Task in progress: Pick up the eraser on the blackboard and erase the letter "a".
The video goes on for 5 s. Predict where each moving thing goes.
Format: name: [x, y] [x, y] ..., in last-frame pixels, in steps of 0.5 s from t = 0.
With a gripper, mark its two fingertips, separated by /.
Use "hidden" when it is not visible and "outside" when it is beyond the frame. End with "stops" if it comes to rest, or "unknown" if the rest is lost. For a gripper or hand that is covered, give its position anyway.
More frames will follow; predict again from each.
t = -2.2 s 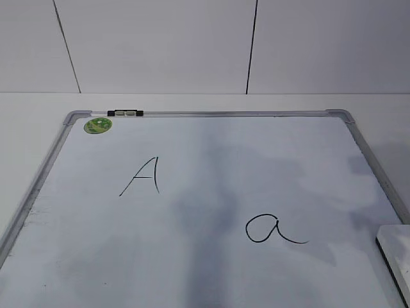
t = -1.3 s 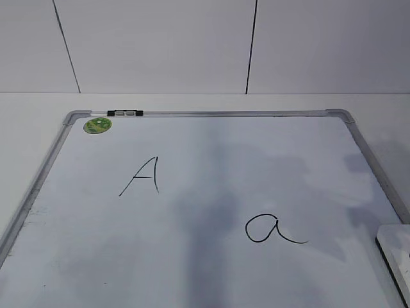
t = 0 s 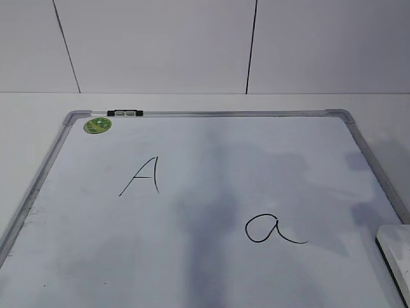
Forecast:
white board eraser: [409, 268] [409, 268] [409, 268] [409, 268] [409, 268] [409, 268] [409, 259] [409, 245] [409, 239] stops
right gripper: outside [402, 270]/[409, 265] [400, 274]/[409, 269] [398, 277]/[409, 272] [397, 280]/[409, 274] [396, 283]/[409, 277] [396, 273]/[409, 267] [405, 261]/[409, 255] [409, 257]/[409, 251] stops

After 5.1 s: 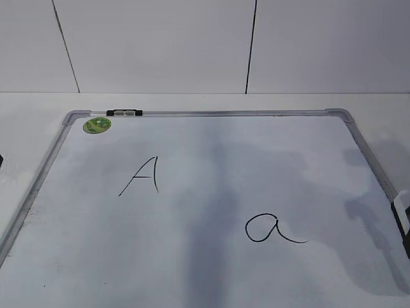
white board eraser: [409, 241] [409, 241] [409, 241] [409, 239] [408, 237] [407, 235] [351, 233] [301, 232] [287, 231] [274, 231] [303, 211]
left gripper: outside [22, 175]/[1, 178] [29, 193]/[13, 196] [29, 195]/[16, 198] [30, 198]/[18, 200] stops
right gripper: [409, 259]/[409, 252] [409, 259]/[409, 252] [409, 259]/[409, 252] [403, 255]/[409, 249] [395, 252]/[409, 246] [388, 249]/[409, 243] [331, 244]/[364, 232] [281, 240]/[323, 222] [269, 242]/[308, 221] [256, 243]/[294, 219] [284, 221]/[324, 200]

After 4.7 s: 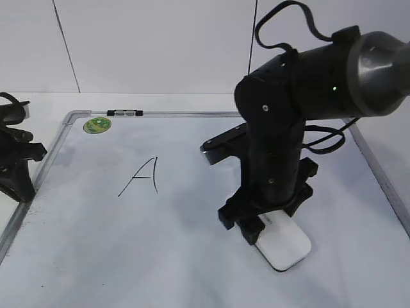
white board eraser: [269, 230] [307, 209] [278, 226] [255, 233] [303, 177] [374, 161] [376, 166] [375, 169] [374, 171] [374, 174] [372, 175]
right gripper: [252, 244]/[288, 218] [287, 219]/[327, 198] [260, 238]/[296, 213] [240, 249]/[275, 219] [282, 186]/[323, 165] [353, 166]/[399, 158] [354, 170]/[401, 163] [353, 172]/[399, 166] [352, 175]/[397, 170] [352, 178]/[398, 172] [352, 164]/[398, 159]

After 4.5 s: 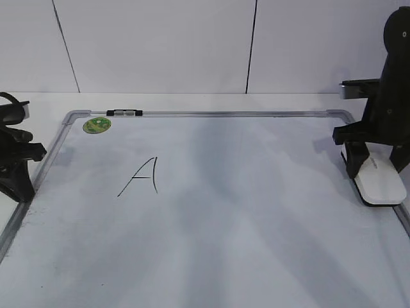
white board eraser: [374, 174] [372, 175] [369, 177] stops
left gripper: [29, 201]/[20, 201] [29, 201]/[20, 201] [29, 201]/[20, 201] [29, 201]/[20, 201] [19, 159]/[9, 161] [11, 124]/[0, 126] outside outside outside outside outside
right gripper: [352, 178]/[398, 172] [352, 164]/[398, 159] [352, 149]/[397, 146] [352, 135]/[397, 133] [363, 119]/[404, 116] [372, 105]/[409, 103] outside outside outside outside outside

